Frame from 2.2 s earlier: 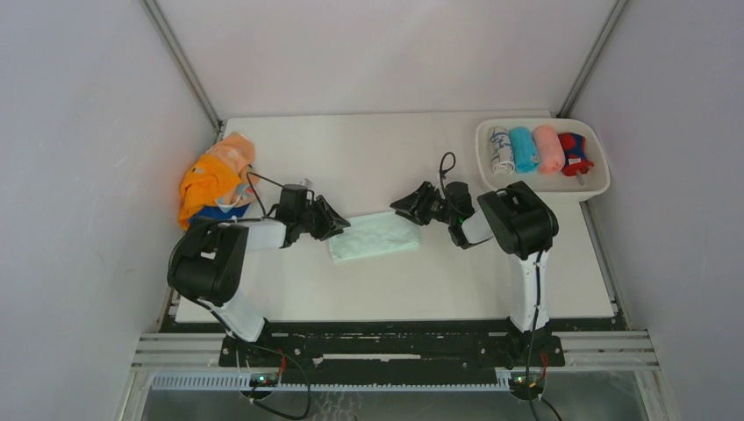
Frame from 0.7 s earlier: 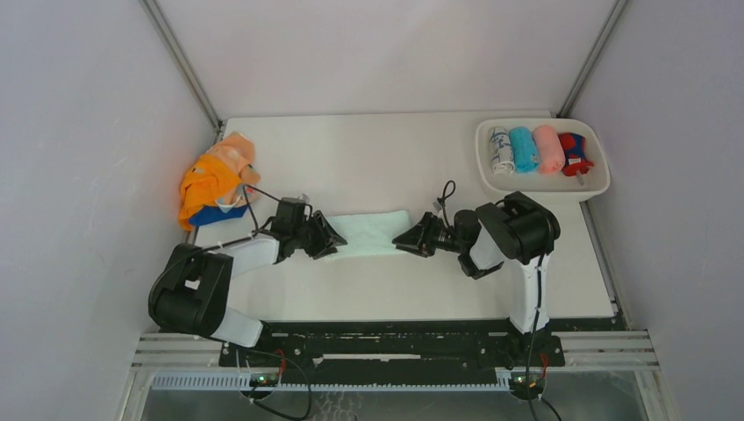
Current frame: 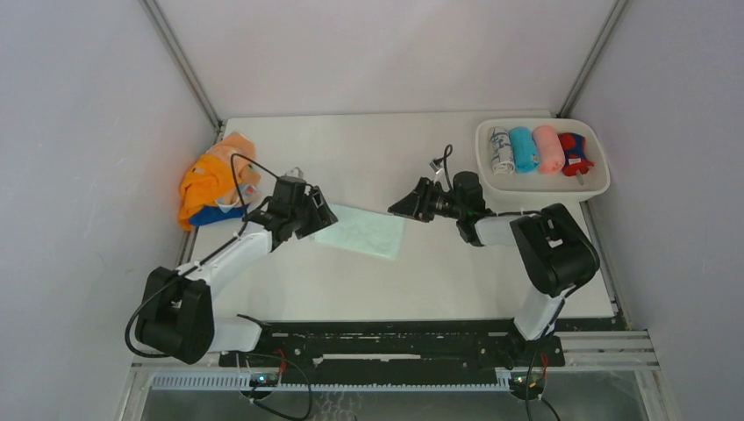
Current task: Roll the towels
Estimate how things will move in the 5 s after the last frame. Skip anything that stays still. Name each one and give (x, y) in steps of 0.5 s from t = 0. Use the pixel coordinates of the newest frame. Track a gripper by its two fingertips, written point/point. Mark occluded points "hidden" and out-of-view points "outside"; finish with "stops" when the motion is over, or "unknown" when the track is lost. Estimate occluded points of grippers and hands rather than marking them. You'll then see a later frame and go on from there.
robot's left gripper: (318, 227)/(336, 219) (324, 231)/(339, 225) (342, 202)/(360, 199) (346, 191)/(366, 189) (370, 215)/(384, 215) (376, 199)/(396, 202) (332, 212)/(357, 208) (305, 259)/(325, 249) (302, 258)/(322, 244) stops
robot's right gripper: (389, 209)/(394, 211) (394, 224)/(400, 228) (378, 262)/(385, 264) (379, 253)/(387, 251) (379, 264)/(386, 262) (374, 264)/(382, 259) (372, 258)/(381, 248) (362, 265)/(370, 256) (351, 259)/(362, 245) (355, 263)/(363, 248) (358, 263)/(364, 251)

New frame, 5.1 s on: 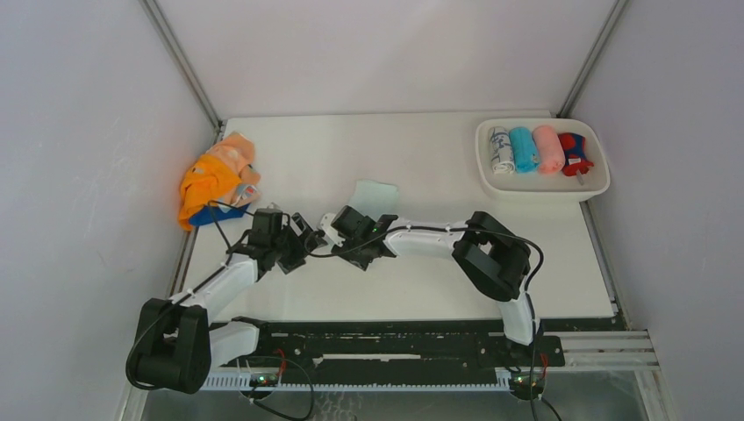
pale mint towel: (365, 221) (364, 223) (361, 228) (359, 234) stops
robot's left gripper: (305, 259)/(325, 242) (307, 263)/(324, 244) (316, 262)/(332, 243) (322, 259)/(333, 245) (326, 256)/(326, 256) (324, 261)/(324, 261) (324, 258)/(324, 258) (323, 258)/(323, 258) (322, 260)/(323, 260) (315, 258)/(322, 249) (308, 265)/(322, 248)
robot's right gripper: (358, 263)/(363, 252) (359, 258)/(360, 257) (351, 267)/(351, 266) (351, 268)/(352, 268) (350, 272)/(352, 270) (334, 275)/(340, 261) (336, 287)/(340, 275) (340, 285)/(344, 274) (343, 279)/(343, 278) (347, 266)/(347, 266) (356, 269)/(356, 269)

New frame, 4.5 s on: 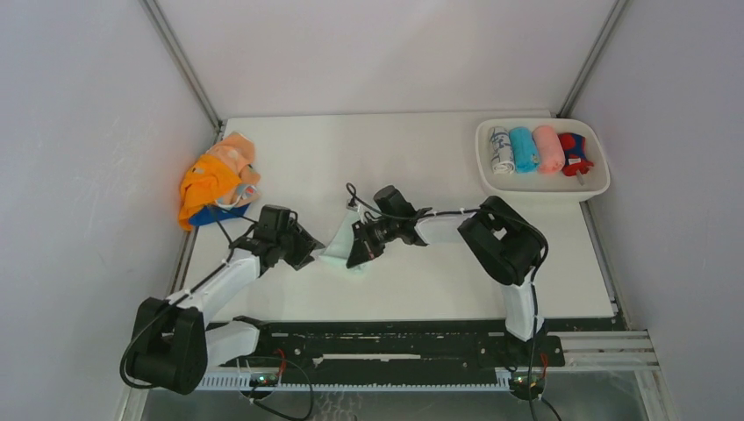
robot's left gripper: (313, 257)/(322, 245) (309, 268)/(323, 251) (319, 274)/(329, 262) (327, 267)/(337, 255) (333, 261)/(341, 250) (338, 257)/(342, 251) (338, 257)/(341, 250) (330, 259)/(334, 252) (316, 270)/(328, 251) (324, 266)/(335, 248) (335, 258)/(341, 246)
robot's right gripper: (347, 266)/(347, 266) (357, 268)/(357, 268) (358, 267)/(358, 267) (358, 267)/(358, 267) (356, 267)/(357, 267) (355, 262)/(362, 258) (357, 276)/(363, 265) stops

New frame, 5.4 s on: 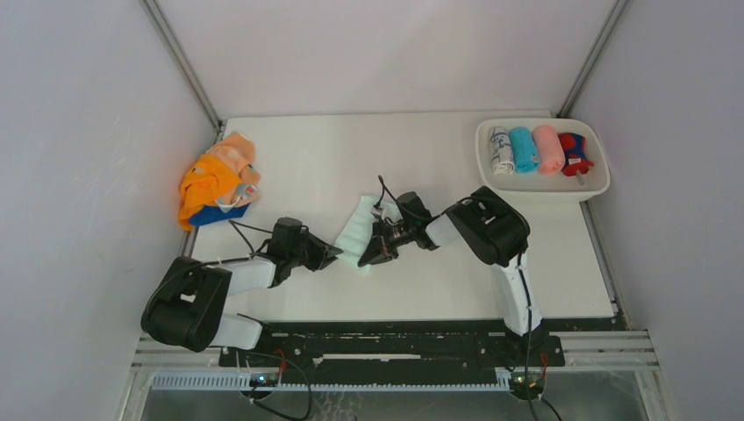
pale mint towel: (364, 235) (357, 240) (357, 242) (357, 242) (357, 242) (357, 242) (356, 243) (354, 245) (358, 245) (359, 243) (353, 246)
robot's left gripper: (339, 254)/(340, 251) (330, 259)/(330, 259) (327, 264)/(327, 264) (327, 264)/(327, 264) (327, 264)/(327, 264) (327, 264)/(327, 264) (324, 266)/(326, 264) (308, 263)/(323, 246) (317, 273)/(331, 254) (325, 266)/(334, 253) (331, 260)/(331, 260)
robot's right gripper: (360, 263)/(360, 263) (358, 260)/(366, 257) (342, 284)/(349, 268) (347, 285)/(352, 269) (339, 285)/(343, 270) (339, 285)/(342, 273) (342, 276)/(342, 275) (349, 272)/(349, 272) (351, 267)/(352, 267) stops

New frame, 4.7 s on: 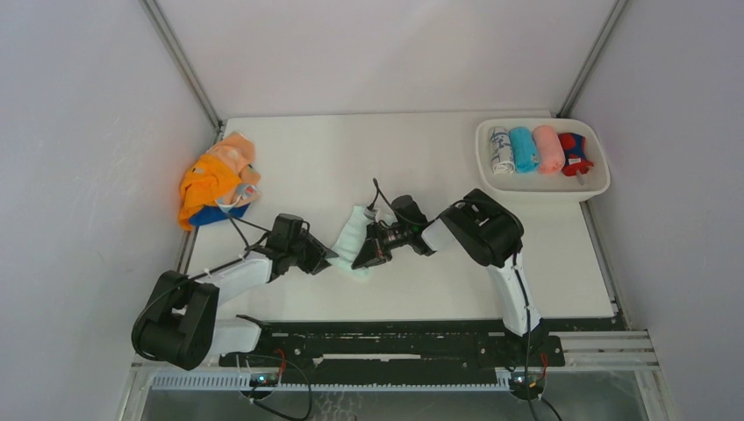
robot's left gripper: (331, 261)/(336, 255) (324, 262)/(324, 262) (316, 269)/(316, 269) (316, 270)/(316, 270) (313, 269)/(318, 264) (304, 265)/(320, 246) (312, 268)/(324, 250) (317, 268)/(327, 252) (322, 262)/(328, 252) (326, 258)/(328, 255) (317, 268)/(319, 265)
robot's right gripper: (354, 266)/(354, 266) (350, 266)/(356, 264) (339, 289)/(346, 272) (336, 292)/(339, 277) (338, 281)/(338, 280) (346, 267)/(346, 267) (349, 269)/(349, 269) (348, 267)/(348, 267) (347, 266)/(348, 266) (348, 263)/(350, 263) (333, 282)/(343, 265)

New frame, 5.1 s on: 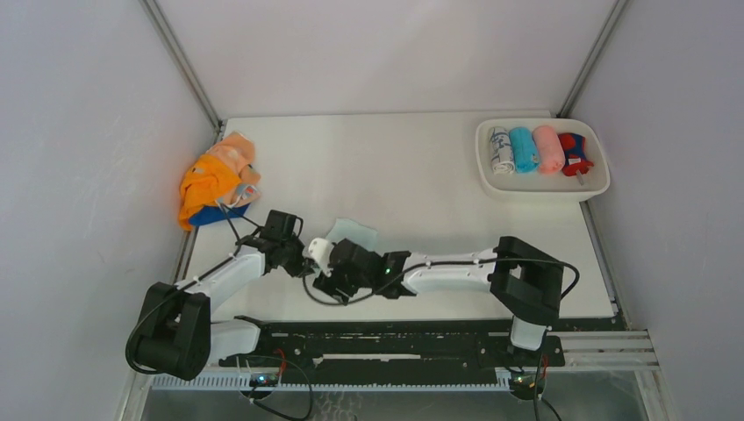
robot's left gripper: (317, 268)/(319, 266) (316, 270)/(318, 268) (314, 269)/(319, 265) (302, 262)/(316, 245) (309, 267)/(322, 248) (316, 268)/(327, 253) (321, 262)/(322, 260) (311, 266)/(313, 265) (312, 267)/(313, 265) (312, 266)/(314, 264) (299, 259)/(314, 246)
robot's right gripper: (330, 290)/(339, 269) (335, 293)/(339, 275) (336, 281)/(336, 280) (343, 270)/(343, 270) (345, 268)/(345, 268) (344, 268)/(345, 269) (343, 267)/(345, 267) (334, 285)/(343, 267) (335, 290)/(341, 270) (335, 276)/(337, 270) (336, 271)/(337, 270)

